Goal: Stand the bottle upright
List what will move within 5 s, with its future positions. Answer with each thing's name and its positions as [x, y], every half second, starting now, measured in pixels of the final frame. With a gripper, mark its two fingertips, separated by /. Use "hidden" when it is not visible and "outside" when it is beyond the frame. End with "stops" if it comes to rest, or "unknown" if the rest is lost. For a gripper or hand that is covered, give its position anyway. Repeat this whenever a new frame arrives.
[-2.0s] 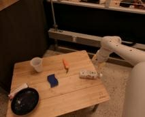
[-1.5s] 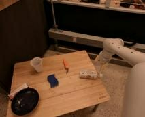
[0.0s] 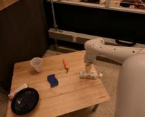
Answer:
white patterned bottle: [90, 75] [90, 75] [90, 75] [90, 75] [90, 75] [90, 75] [90, 75] [89, 75] [88, 75] [87, 74] [86, 71]
robot's right gripper: [86, 72]/[83, 62] [89, 72]/[87, 62] [100, 72]/[99, 63] [103, 74]/[101, 65] [102, 77]/[99, 68] [102, 80]/[99, 70] [100, 80]/[98, 71] [97, 78]/[96, 72] [96, 76]/[96, 73] [96, 73]/[95, 70] [95, 69]/[94, 67]

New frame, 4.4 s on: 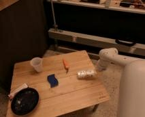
white patterned bottle: [87, 74] [86, 71] [85, 70] [85, 71] [84, 71] [84, 72] [84, 72] [85, 71] stops
robot's right gripper: [96, 74]/[95, 71] [95, 70]/[94, 67] [94, 69]/[93, 66] [94, 70]/[91, 65] [94, 71]/[91, 65] [94, 71]/[91, 65] [94, 71]/[91, 65] [94, 69]/[91, 63] [94, 69]/[91, 63] stops

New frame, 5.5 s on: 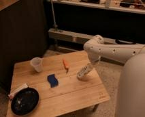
white patterned bottle: [85, 71] [87, 71] [88, 70] [90, 70] [90, 70] [92, 69] [92, 69] [92, 69] [92, 70] [92, 70] [90, 69]
robot's right gripper: [94, 68]/[90, 62] [94, 67]/[91, 62] [96, 67]/[93, 61] [98, 67]/[95, 61] [99, 66]/[96, 61] [99, 65]/[96, 60] [100, 65]/[97, 59] [100, 65]/[96, 60] [99, 66]/[96, 60] [99, 68]/[94, 59] [98, 68]/[92, 59]

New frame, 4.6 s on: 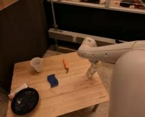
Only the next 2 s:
robot's right gripper: [99, 68]/[93, 59] [98, 68]/[92, 59] [102, 68]/[98, 58] [106, 68]/[102, 57] [106, 68]/[102, 57]

